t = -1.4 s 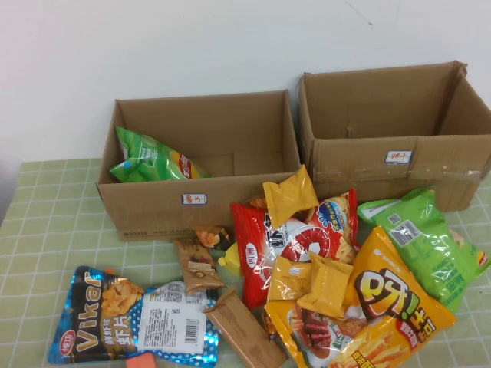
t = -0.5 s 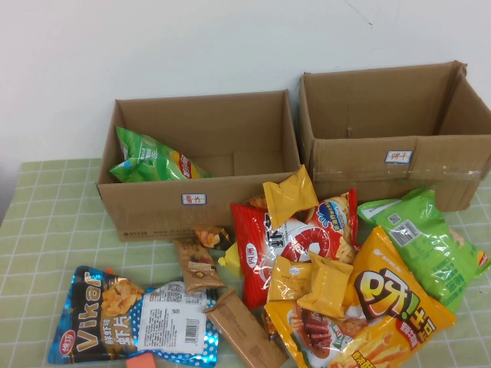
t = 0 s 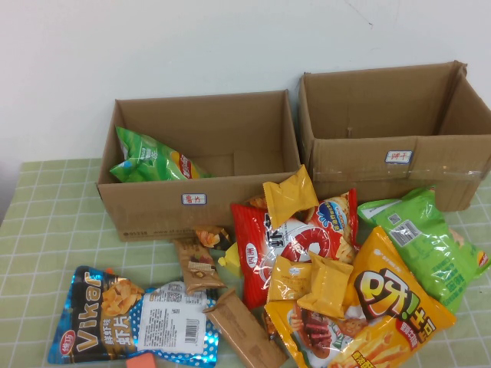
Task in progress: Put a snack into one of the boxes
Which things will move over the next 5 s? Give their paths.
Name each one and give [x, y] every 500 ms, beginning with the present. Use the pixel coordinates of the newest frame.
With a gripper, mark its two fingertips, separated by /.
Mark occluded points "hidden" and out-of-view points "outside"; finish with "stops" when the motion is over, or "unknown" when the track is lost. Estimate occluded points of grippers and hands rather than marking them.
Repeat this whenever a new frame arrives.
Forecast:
robot's right gripper: outside outside outside outside outside outside outside outside outside [474, 209]/outside [424, 213]/[463, 197]

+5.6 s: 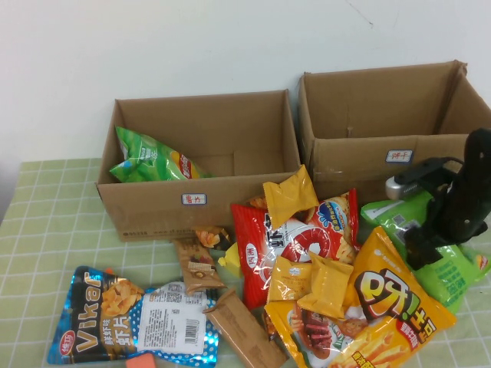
light green chip bag: [431, 246] [442, 180] [437, 113] [368, 45] [319, 11] [291, 32] [283, 64] [277, 80] [251, 110] [224, 162] [226, 161]
large yellow potato stick bag: [368, 314] [373, 322] [376, 327] stops
robot's right gripper: [403, 238]/[435, 222] [421, 221]/[439, 213] [464, 104]/[489, 92] outside outside outside [293, 61]/[307, 50] [287, 70]/[301, 59] [275, 68]/[290, 57] [271, 68]/[295, 51] [322, 10]/[323, 10]

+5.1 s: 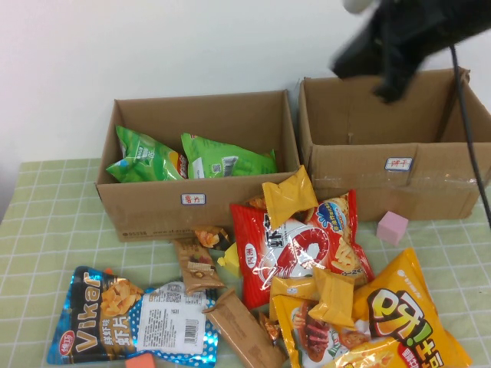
small yellow snack packet: [290, 196] [290, 196] [290, 196] [290, 196] [290, 195] [288, 166] [349, 81] hidden hidden hidden hidden
robot's right gripper: [349, 33]/[349, 33] [448, 127]/[448, 126] [372, 159]/[372, 158] [314, 191]/[316, 143] [295, 185]/[297, 139] [297, 164]/[301, 149] [367, 36]/[386, 22] [418, 49]/[444, 43] outside outside outside

